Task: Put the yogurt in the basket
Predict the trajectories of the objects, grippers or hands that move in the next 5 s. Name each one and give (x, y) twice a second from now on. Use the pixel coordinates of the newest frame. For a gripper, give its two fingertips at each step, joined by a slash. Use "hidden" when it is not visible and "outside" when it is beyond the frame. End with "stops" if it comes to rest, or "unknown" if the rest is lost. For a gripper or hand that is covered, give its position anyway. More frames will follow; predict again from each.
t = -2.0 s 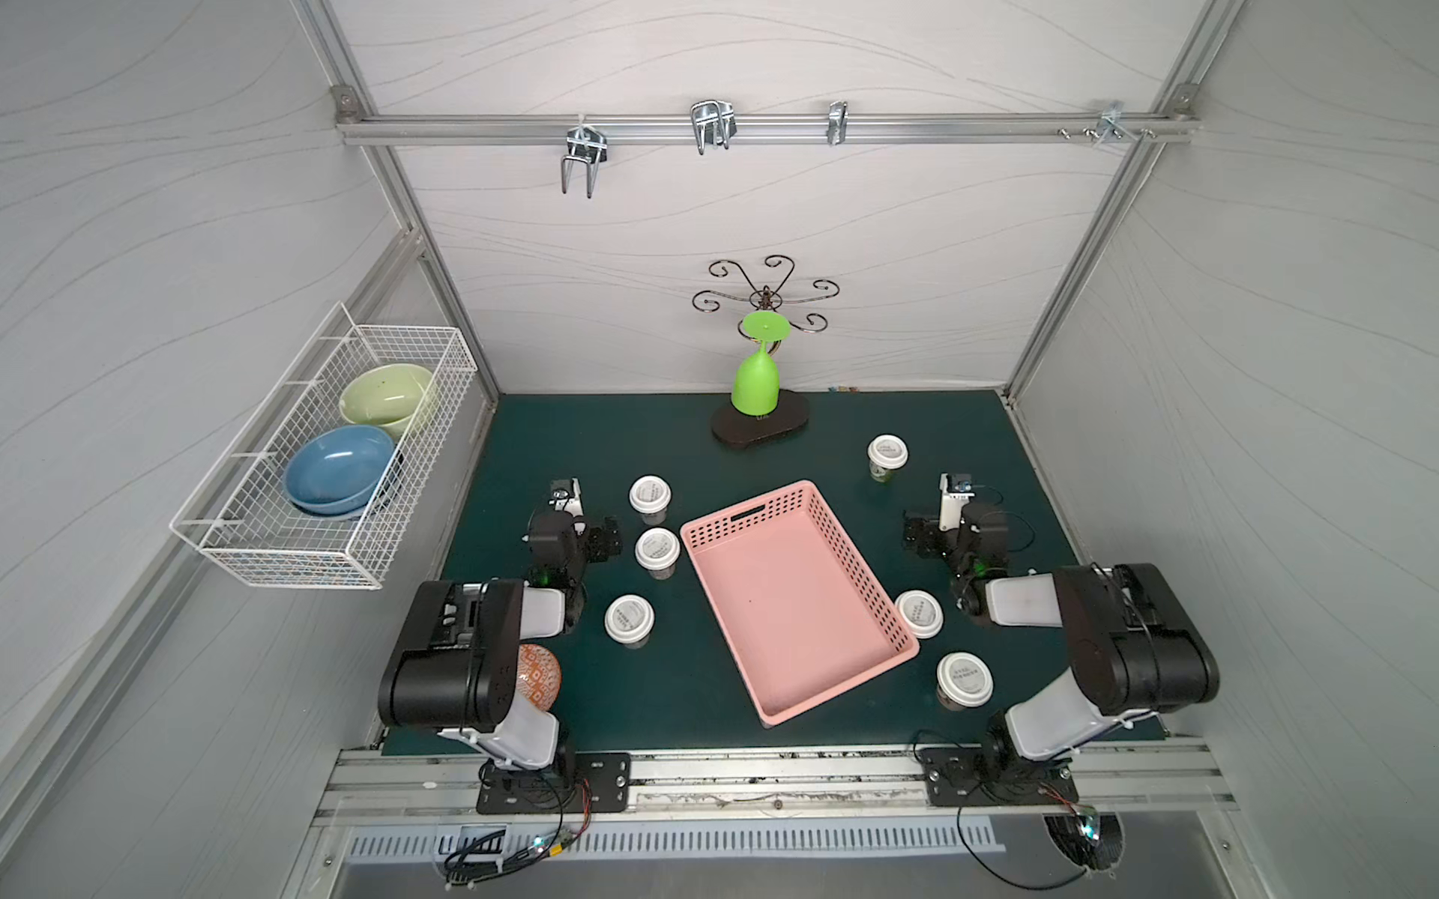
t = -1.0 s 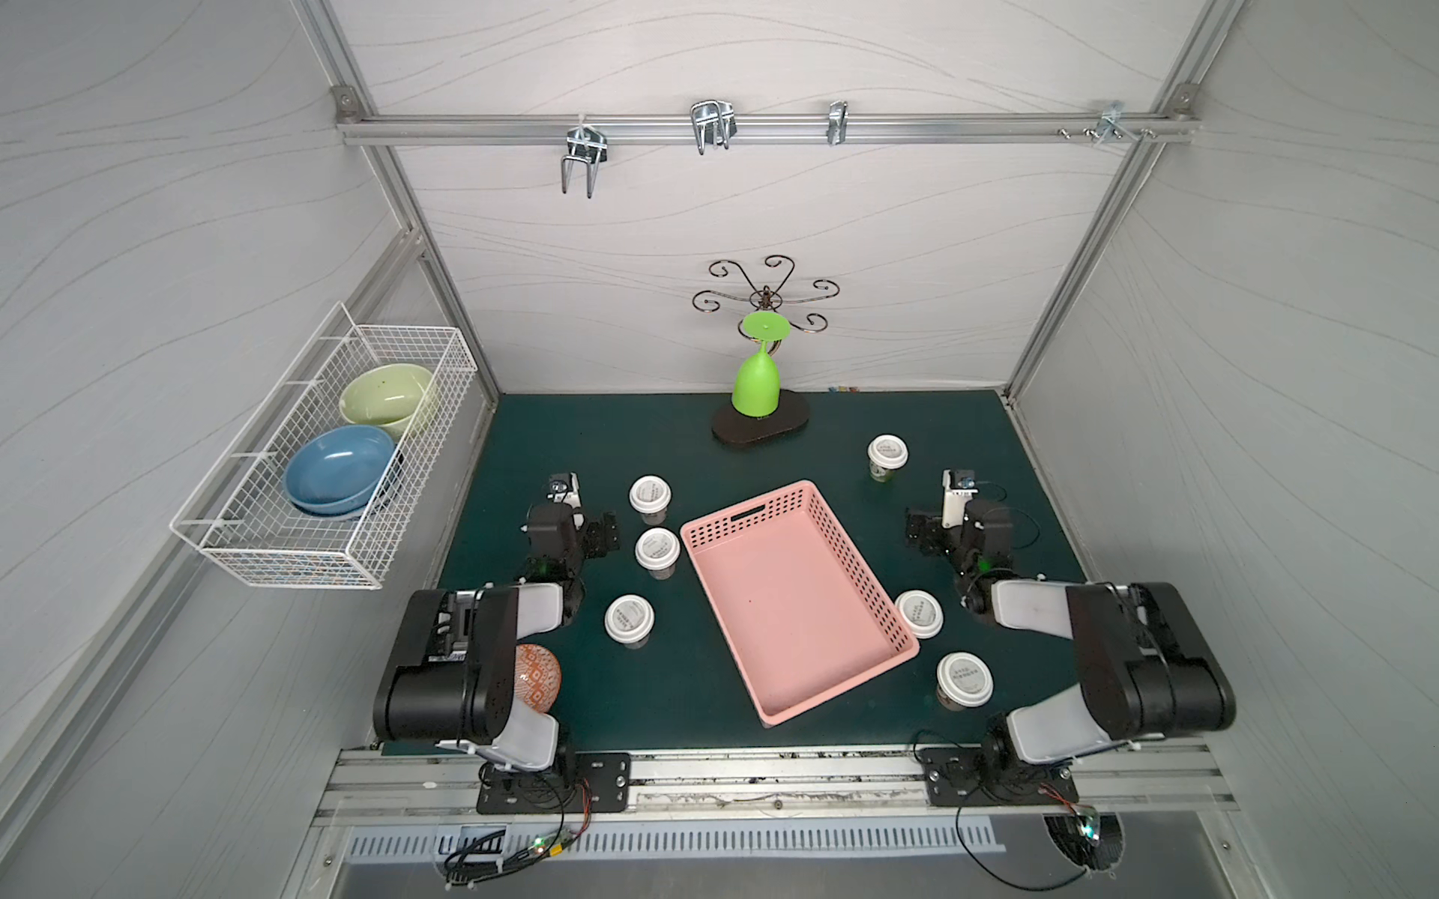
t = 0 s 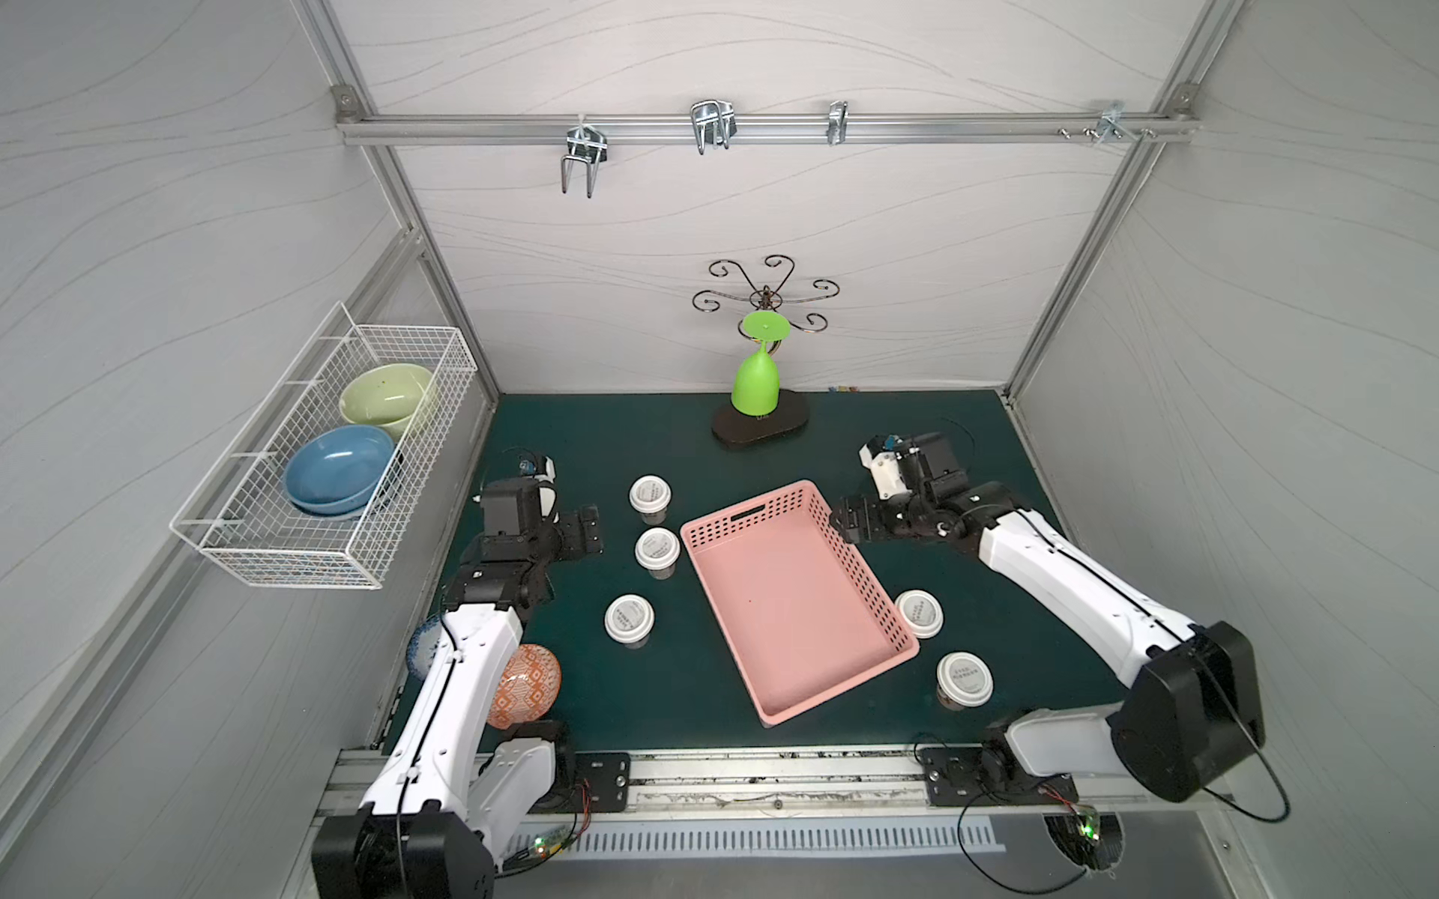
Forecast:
pink plastic basket: (796, 600) (796, 600) (794, 600) (798, 589) (797, 564) stops
robot's left gripper: (534, 519)/(593, 514) (539, 525)/(597, 520) (539, 526)/(597, 520) (541, 526)/(599, 520) (555, 524)/(611, 521) (583, 531)/(636, 530) (605, 536)/(654, 531) (621, 542)/(668, 533) (632, 544)/(676, 533) (641, 549)/(680, 539) (645, 549)/(676, 540)
robot's right gripper: (833, 519)/(878, 513) (832, 562)/(863, 555) (849, 563)/(858, 561) (861, 556)/(864, 555) (862, 544)/(865, 544) (855, 544)/(858, 544) (885, 509)/(915, 515) (929, 491)/(987, 492) (921, 537)/(981, 523) (930, 534)/(993, 522) (933, 531)/(996, 519)

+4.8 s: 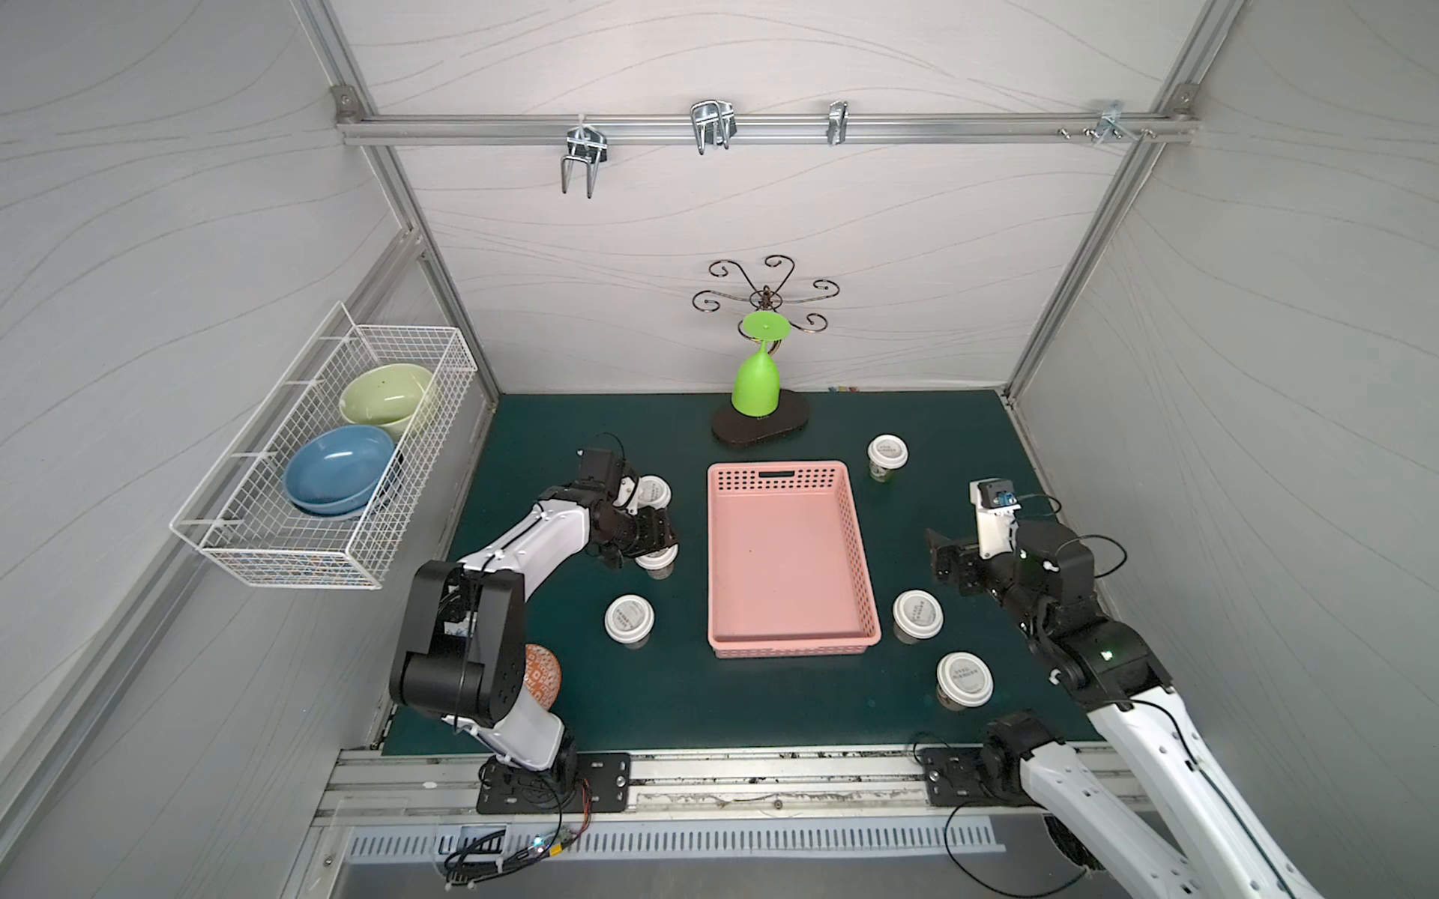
white yogurt cup: (654, 553) (650, 542) (681, 504) (717, 474) (743, 492) stops
robot's left gripper: (644, 550)/(677, 541) (640, 537)/(672, 530) (652, 498)/(682, 492) (710, 462)/(740, 458) (735, 483)/(764, 480) (739, 490)/(767, 489) (734, 490)/(770, 489) (721, 475)/(764, 475) (708, 498)/(753, 499) (698, 510)/(745, 511) (649, 504)/(700, 507)
robot's right gripper: (932, 532)/(995, 520) (934, 530)/(997, 519) (937, 529)/(1001, 518) (937, 529)/(1002, 519) (938, 530)/(1002, 519) (938, 530)/(1003, 520) (938, 530)/(1003, 520) (939, 529)/(1004, 520) (934, 530)/(998, 522) (930, 529)/(992, 525) (917, 562)/(972, 579)

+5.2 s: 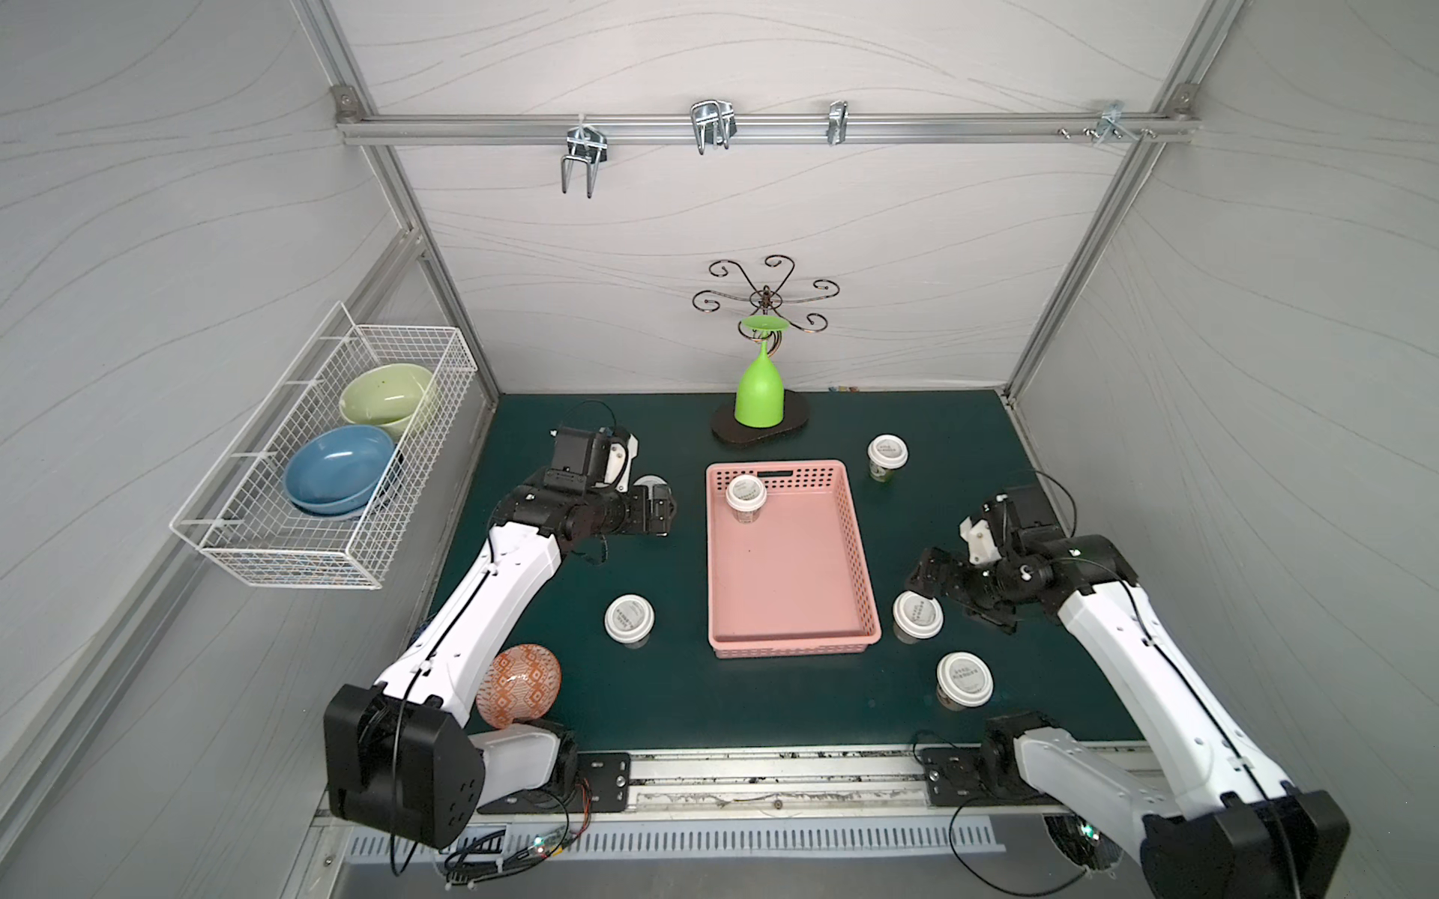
white yogurt cup: (917, 616) (917, 616) (918, 616) (920, 620) (920, 610) (910, 560) (851, 518) (814, 504) (799, 505) stops
robot's left gripper: (622, 507)/(674, 509) (584, 511)/(637, 504) (580, 513)/(632, 504) stops
robot's right gripper: (910, 584)/(964, 607) (904, 607)/(957, 635) (900, 606)/(947, 632) (901, 609)/(936, 628) (903, 607)/(938, 625) (901, 545)/(935, 563) (832, 506)/(866, 517) (796, 497)/(828, 507) (781, 497)/(812, 506) (773, 495)/(812, 505) (794, 478)/(839, 486)

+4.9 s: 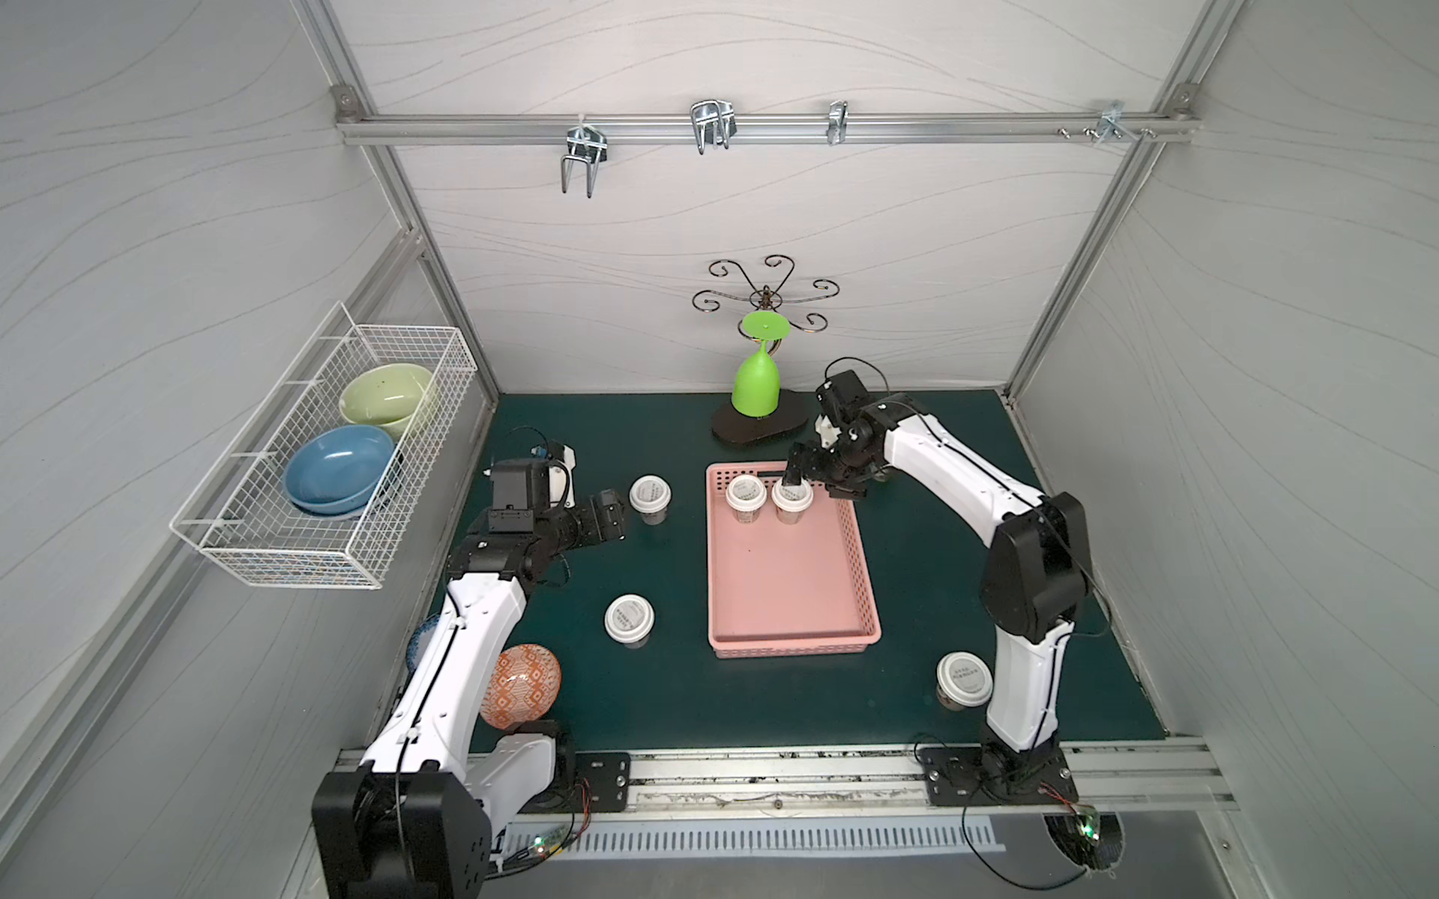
white yogurt cup: (650, 499) (650, 499) (650, 499) (650, 499) (650, 499) (650, 499) (651, 500) (654, 501) (662, 490) (697, 499) (735, 519)
robot's left gripper: (571, 516)/(624, 506) (573, 515)/(626, 507) (577, 514)/(630, 508) (587, 504)/(638, 497) (614, 493)/(662, 487) (628, 496)/(673, 488) (638, 499)/(679, 490) (643, 501)/(676, 492) (642, 486)/(675, 477) (686, 496)/(719, 493) (726, 517)/(760, 519)
robot's right gripper: (785, 484)/(829, 493) (829, 476)/(881, 483) (904, 485)/(961, 488) (921, 523)/(980, 517) (932, 535)/(995, 527) stops

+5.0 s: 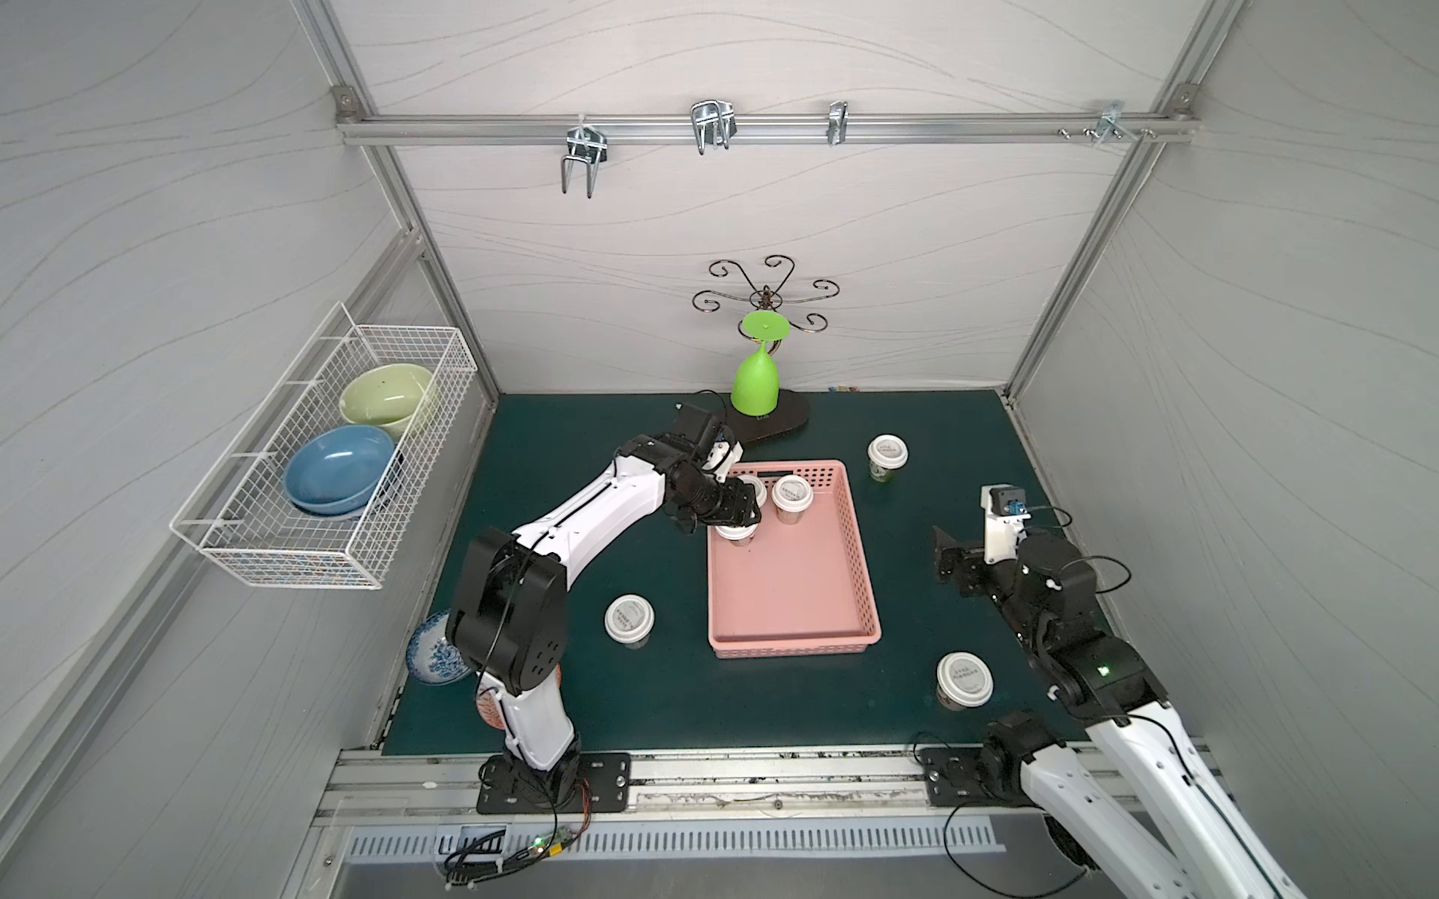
white yogurt cup: (735, 519) (747, 538) stops
robot's left gripper: (726, 517)/(760, 519) (741, 532)/(775, 538) (738, 542)/(776, 550) (732, 527)/(778, 540) (713, 519)/(761, 536) (667, 515)/(716, 530) (626, 521)/(676, 534) (606, 518)/(657, 528) stops
robot's right gripper: (938, 530)/(1002, 523) (939, 529)/(1003, 522) (940, 529)/(1005, 522) (940, 529)/(1004, 523) (937, 530)/(1001, 523) (931, 533)/(994, 525) (911, 497)/(972, 492) (896, 460)/(946, 475) (887, 444)/(930, 470) (871, 438)/(910, 464) (869, 441)/(908, 466)

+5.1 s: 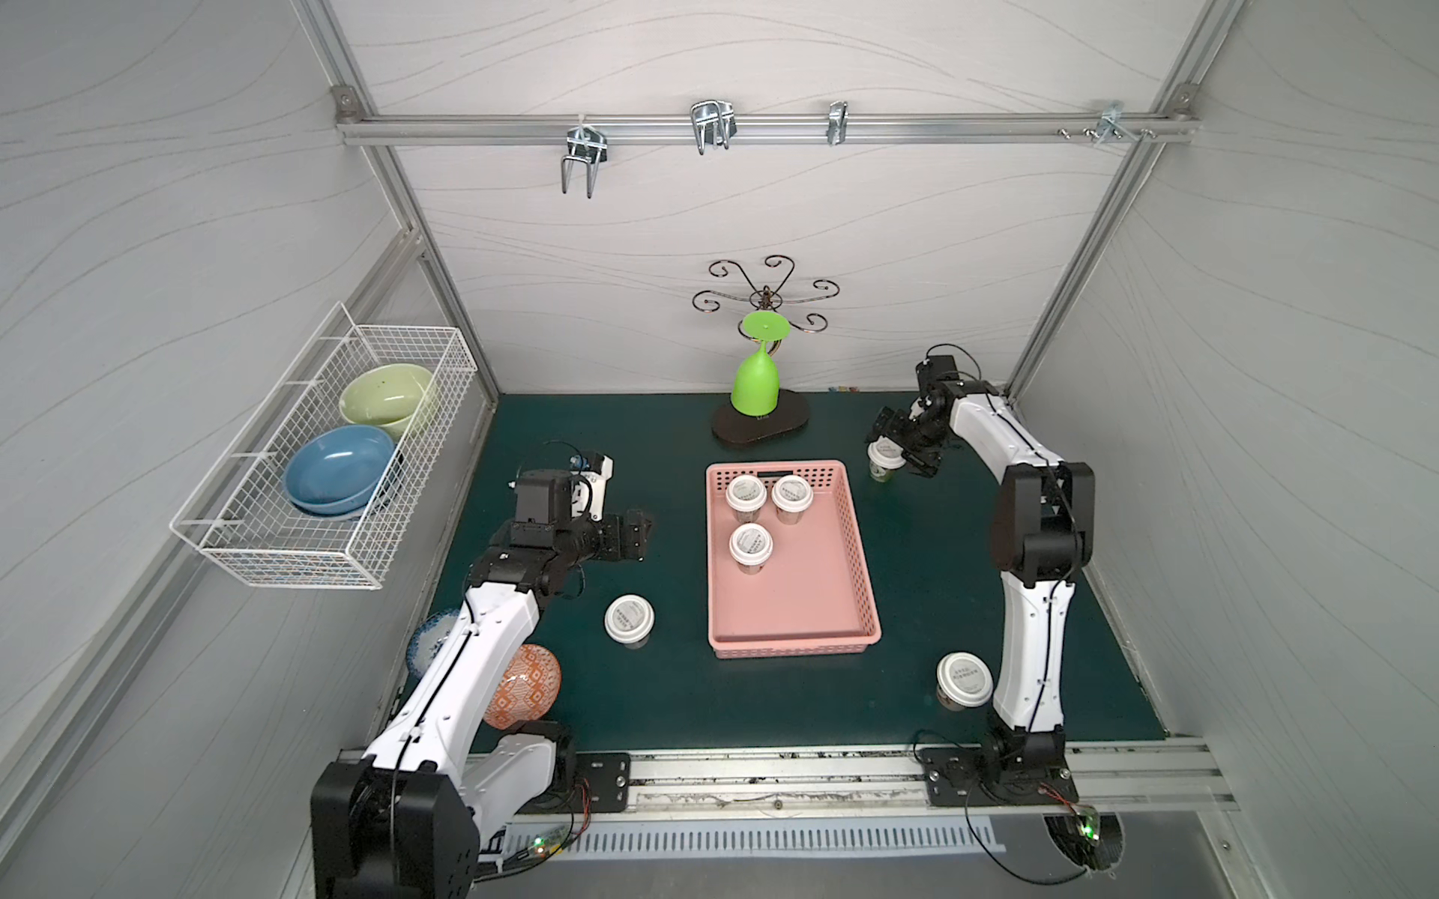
white yogurt cup: (886, 456) (886, 460) (889, 462) (902, 467) (882, 483) (834, 526) (807, 544) stops
robot's left gripper: (600, 516)/(651, 521) (602, 518)/(652, 523) (602, 518)/(652, 522) (601, 518)/(651, 522) (600, 518)/(650, 522) (593, 518)/(644, 521) (589, 517)/(640, 520) (587, 520)/(638, 524) (594, 532)/(643, 546) (594, 576)/(639, 597) (600, 591)/(640, 612)
robot's right gripper: (869, 442)/(908, 467) (873, 446)/(904, 467) (874, 448)/(902, 466) (886, 455)/(916, 474) (871, 471)/(905, 486) (814, 525)/(851, 532) (790, 539)/(825, 545) (781, 544)/(819, 550) (795, 519)/(843, 525) (869, 495)/(922, 497) (906, 535)/(963, 530)

